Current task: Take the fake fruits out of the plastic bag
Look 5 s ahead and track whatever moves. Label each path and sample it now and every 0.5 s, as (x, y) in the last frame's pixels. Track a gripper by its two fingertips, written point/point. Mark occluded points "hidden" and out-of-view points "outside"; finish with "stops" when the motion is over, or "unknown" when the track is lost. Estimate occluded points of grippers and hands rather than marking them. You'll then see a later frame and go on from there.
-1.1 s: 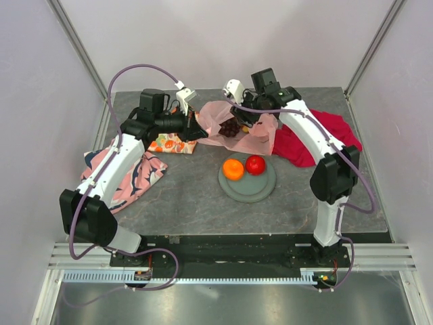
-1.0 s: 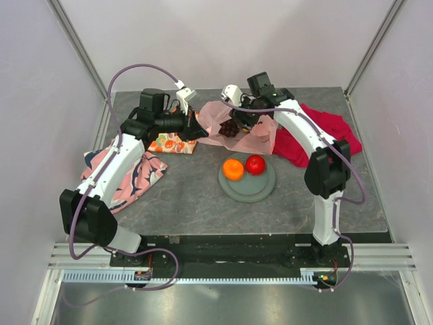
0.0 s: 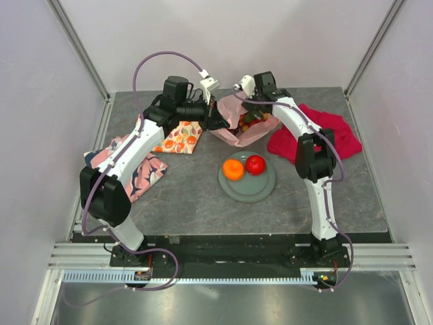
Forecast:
red-yellow lychee bunch: (251, 121) (250, 122) (249, 123) (248, 123) (247, 124) (246, 124) (245, 123) (242, 119) (245, 120) (247, 151) (240, 184)
yellow lemon: (264, 116) hidden hidden hidden hidden hidden hidden (262, 110) hidden hidden (257, 106)
dark purple grape bunch: (233, 129) (233, 129) (232, 128) (232, 127) (232, 126) (232, 126) (231, 126) (230, 126) (228, 122) stops
robot's left gripper: (229, 125)/(229, 125) (232, 126)/(232, 126) (233, 125)/(233, 125) (234, 118)/(234, 118) (233, 115)/(233, 115) (227, 114)/(227, 114) (226, 114)/(226, 114) (226, 114)/(226, 114) (224, 111)/(224, 111) (220, 101)/(220, 101) (220, 103)/(220, 103)
robot's right gripper: (260, 113)/(272, 98) (259, 110)/(266, 101) (262, 101)/(262, 100) (259, 100)/(269, 87) (249, 121)/(251, 117) (250, 125)/(252, 115) (251, 118)/(253, 101) (249, 116)/(249, 114) (248, 101)/(249, 99) (259, 139)/(260, 137) (247, 180)/(247, 179)

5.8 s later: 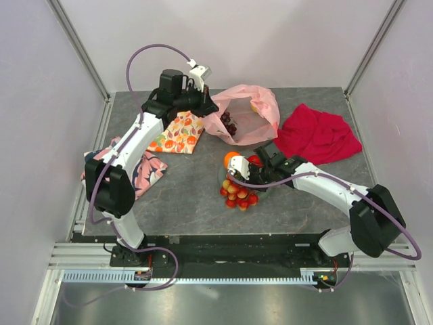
pink plastic bag: (242, 114) (242, 114) (243, 116) (244, 116) (243, 116) (244, 113) (248, 118) (251, 124) (251, 120) (248, 119) (247, 120)
red-yellow lychee bunch: (239, 192) (241, 190) (243, 187) (248, 183) (251, 180) stops
yellow lemon: (256, 106) (256, 106) (256, 106) (256, 106) hidden hidden hidden (263, 115) (258, 113) (255, 111) (253, 111)
dark purple grape bunch: (228, 123) (228, 123) (229, 124) (229, 125) (229, 126) (230, 126) (231, 130) (232, 136) hidden hidden (238, 133)
red apple: (255, 164) (256, 163) (258, 162) (259, 156) stops
robot's left gripper: (218, 109)/(218, 109) (219, 109)/(219, 109) (223, 111)/(223, 111) (225, 112)/(225, 112) (227, 115)/(227, 115) (226, 119)/(226, 119) (217, 139)/(217, 139) (223, 137)/(223, 137) (229, 132)/(229, 132) (231, 130)/(231, 130) (232, 124)/(232, 124)
robot's right gripper: (247, 188)/(248, 187) (249, 186)/(249, 185) (252, 183)/(252, 181) (254, 189)/(258, 172) (246, 134)/(253, 120) (246, 117)/(256, 109) (268, 130)/(282, 122) (261, 120)/(274, 112) (258, 118)/(275, 108) (257, 112)/(267, 106) (257, 104)/(269, 97)

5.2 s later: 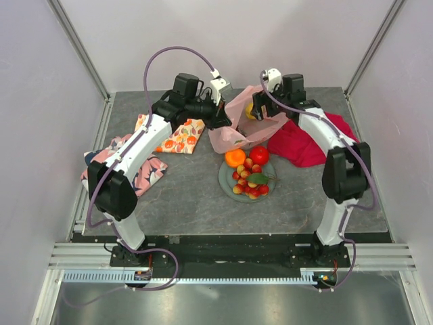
pink plastic bag: (247, 121) (247, 120) (248, 120) (248, 118) (249, 115) (251, 110) (251, 110) (251, 110) (251, 110) (250, 114) (248, 118)
yellow lemon: (252, 111) (253, 111) (253, 110) (252, 109) (244, 122) hidden hidden (229, 180) stops
robot's left gripper: (232, 123)/(232, 123) (231, 127)/(231, 127) (231, 128)/(231, 128) (228, 120)/(228, 120) (210, 95)/(222, 105) (171, 99)/(187, 115) (164, 107)/(181, 120) (166, 106)/(182, 119) (169, 106)/(183, 118) (180, 107)/(192, 116) (219, 114)/(230, 124)
robot's right gripper: (252, 113)/(267, 105) (250, 109)/(266, 101) (245, 112)/(258, 106) (253, 89)/(266, 81) (241, 133)/(247, 116) (223, 189)/(216, 170) (229, 187)/(222, 169) (233, 188)/(225, 168) (229, 177)/(222, 155) (249, 121)/(260, 101) (248, 117)/(261, 108)

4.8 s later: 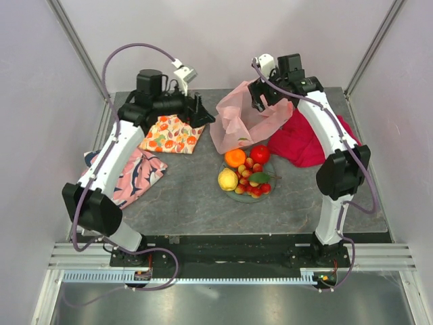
pink plastic bag: (249, 118) (247, 119) (245, 120) (242, 123) (243, 119) (250, 104) (252, 104) (250, 118) stops
robot's left gripper: (203, 108)/(215, 119) (228, 122)/(239, 127) (217, 137)/(217, 137) (203, 152)/(203, 152) (200, 132)/(200, 132) (221, 70)/(221, 70) (211, 131)/(211, 131) (215, 133)/(215, 133) (218, 126)/(218, 126) stops
robot's right gripper: (252, 105)/(267, 94) (242, 126)/(256, 118) (249, 140)/(265, 133) (242, 132)/(256, 123) (234, 120)/(249, 112) (267, 91)/(286, 85) (269, 138)/(287, 130) (243, 121)/(259, 112) (234, 116)/(250, 111) (231, 116)/(243, 113) (233, 118)/(233, 118)

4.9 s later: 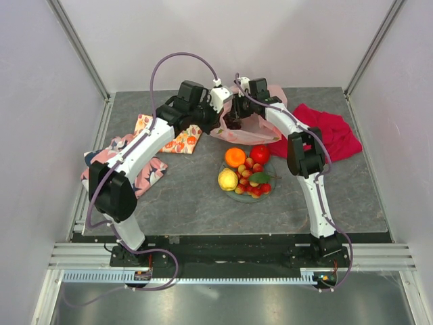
pink plastic bag: (249, 116) (249, 116) (248, 116) (246, 116) (247, 115) (249, 115) (243, 120) stops
dark purple grape bunch: (232, 122) (231, 120) (229, 121) (228, 122) hidden hidden (225, 127) (225, 129) (225, 131) (226, 132) (226, 126)
robot's left gripper: (220, 125)/(220, 125) (221, 119)/(221, 119) (218, 123)/(218, 123) (215, 126)/(215, 126) (215, 123)/(215, 123) (221, 107)/(221, 107) (209, 130)/(209, 130) (205, 141)/(205, 141) (205, 139)/(205, 139) (207, 135)/(207, 135) (212, 117)/(212, 117)
robot's right gripper: (230, 117)/(233, 115) (247, 103)/(247, 103) (230, 120)/(241, 115) (220, 118)/(232, 114) (232, 124)/(233, 123) (250, 98)/(251, 97) (246, 122)/(251, 119) (226, 128)/(235, 121) (221, 132)/(229, 126) (226, 132)/(226, 132) (240, 104)/(240, 104)

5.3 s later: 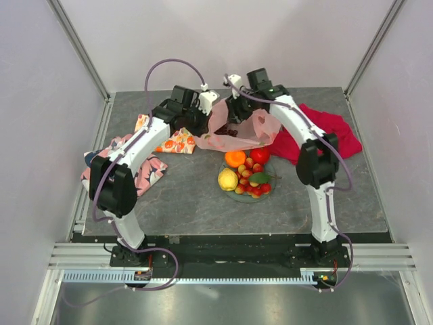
pink plastic bag: (239, 125) (241, 123) (244, 120) (246, 120) (249, 120) (256, 124) (260, 123) (246, 101) (235, 97) (237, 102) (239, 105)
dark purple grape bunch: (226, 131) (224, 132) (227, 131) (237, 126) (253, 111) (250, 92) (239, 78) (239, 80) (234, 131) (234, 148) (233, 162)
robot's left gripper: (208, 131)/(208, 131) (207, 141)/(207, 141) (208, 139)/(208, 139) (210, 129)/(210, 129) (203, 128)/(203, 128) (208, 116)/(208, 116) (215, 108)/(215, 108) (197, 72)/(197, 72) (195, 83)/(195, 83) (195, 90)/(195, 90) (196, 94)/(196, 94)
robot's right gripper: (227, 123)/(232, 118) (215, 137)/(228, 126) (221, 135)/(224, 132) (232, 128)/(235, 125) (256, 115)/(258, 112) (251, 88)/(253, 86) (241, 82)/(243, 81) (242, 68)/(243, 66) (244, 132)/(245, 129) (237, 153)/(238, 150) (242, 165)/(242, 163)

